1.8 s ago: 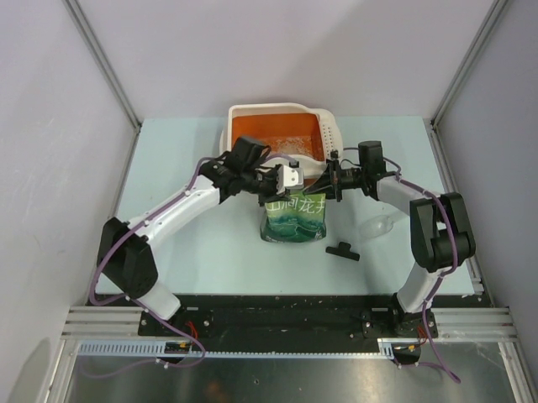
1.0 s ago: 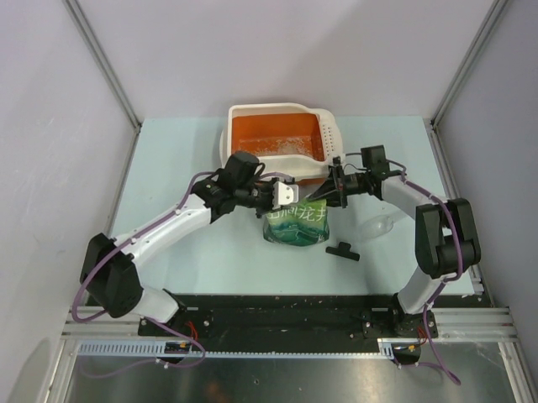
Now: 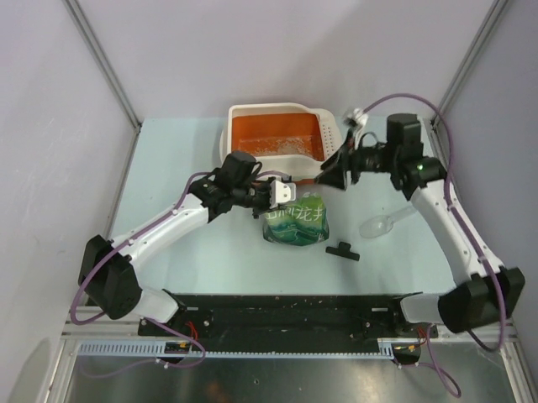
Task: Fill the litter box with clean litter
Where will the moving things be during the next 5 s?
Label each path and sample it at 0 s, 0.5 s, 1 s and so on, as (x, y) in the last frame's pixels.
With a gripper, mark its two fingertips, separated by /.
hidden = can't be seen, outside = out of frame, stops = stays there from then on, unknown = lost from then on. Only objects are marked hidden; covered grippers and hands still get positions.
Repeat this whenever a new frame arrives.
green litter bag: (296, 220) (293, 221) (293, 221) (293, 221) (293, 219) (294, 221) (293, 220) (294, 219) (285, 215) stops
robot's left gripper: (285, 207)/(285, 207) (283, 206)/(283, 206) (283, 206)/(283, 206) (283, 205)/(283, 205) (282, 202)/(282, 202) (274, 196)/(276, 204) (301, 199)/(302, 207) (305, 202)/(305, 202) (290, 198)/(290, 198) (290, 199)/(290, 199) (285, 197)/(285, 197)
robot's right gripper: (316, 177)/(323, 166) (309, 214)/(309, 193) (305, 210)/(305, 193) (308, 209)/(308, 197) (311, 201)/(311, 201) (312, 202)/(312, 202) (312, 202)/(312, 202) (318, 203)/(319, 203) (317, 209)/(319, 195) (289, 199)/(290, 186) (293, 200)/(293, 189)

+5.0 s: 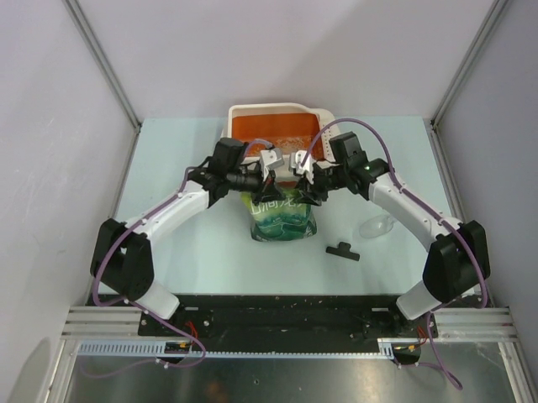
robot's left gripper: (285, 197)/(285, 197) (269, 194)/(272, 201) (264, 203)/(265, 203) (289, 191)/(291, 202) (298, 194)/(298, 194) stops
robot's right gripper: (294, 201)/(294, 190) (299, 197)/(299, 196) (299, 198)/(299, 198) (301, 196)/(301, 196) (302, 196)/(302, 195) (343, 213)/(347, 204) (354, 247)/(357, 241) (349, 249)/(352, 244) (345, 248)/(347, 246) stops

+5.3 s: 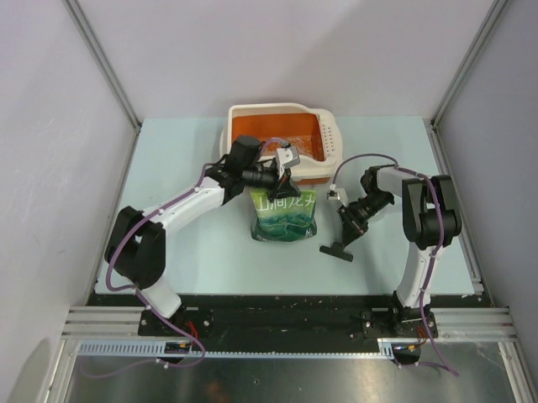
black bag clip: (336, 252) (341, 224) (327, 217) (321, 197) (316, 193) (317, 194) (318, 195) (320, 195) (322, 194) (327, 194) (326, 189)
robot's right gripper: (341, 246)/(341, 246) (347, 224)/(347, 224) (332, 215)/(332, 215) (327, 195)/(327, 195) (321, 192)/(321, 192) (330, 187)/(336, 173) (320, 203)/(321, 187) (320, 199)/(321, 191) (329, 188)/(329, 188) (332, 191)/(332, 191) (332, 183)/(332, 183)

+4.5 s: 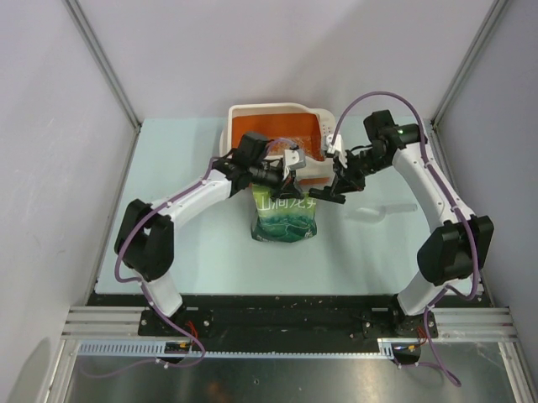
black bag clip: (327, 194) (326, 188) (328, 180) (327, 186) (329, 189) (329, 191) (329, 192) (326, 191) (325, 192) (319, 196) (309, 196)
robot's left gripper: (305, 198)/(305, 198) (305, 198)/(305, 198) (305, 197)/(305, 197) (306, 197)/(306, 197) (307, 196)/(307, 196) (307, 197)/(307, 197) (307, 197)/(307, 197) (307, 196)/(307, 196) (306, 196)/(306, 196) (281, 186)/(283, 193) (276, 197)/(276, 197)
robot's right gripper: (332, 191)/(332, 191) (331, 183)/(331, 183) (332, 177)/(332, 177) (331, 183)/(331, 183) (333, 188)/(333, 188) (333, 190)/(333, 190) (333, 190)/(333, 190) (331, 189)/(331, 189) (329, 189)/(329, 189) (322, 193)/(322, 193) (313, 192)/(313, 192)

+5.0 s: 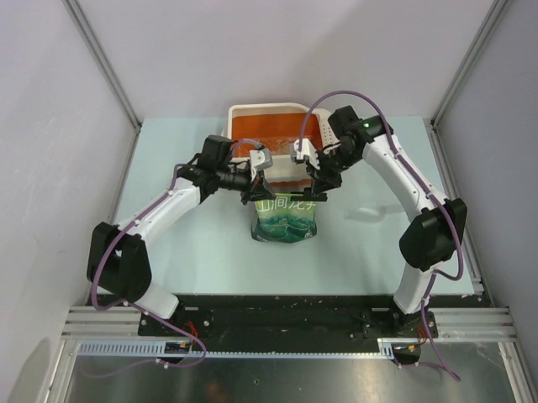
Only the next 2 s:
black bag clip: (308, 196) (297, 197) stops
robot's left gripper: (276, 197)/(276, 197) (276, 198)/(276, 198) (270, 189)/(272, 197) (248, 152)/(258, 169) (216, 138)/(240, 154)
robot's right gripper: (312, 192)/(312, 192) (299, 194)/(299, 194) (299, 196)/(299, 192) (307, 173)/(315, 154) (328, 145)/(355, 133)

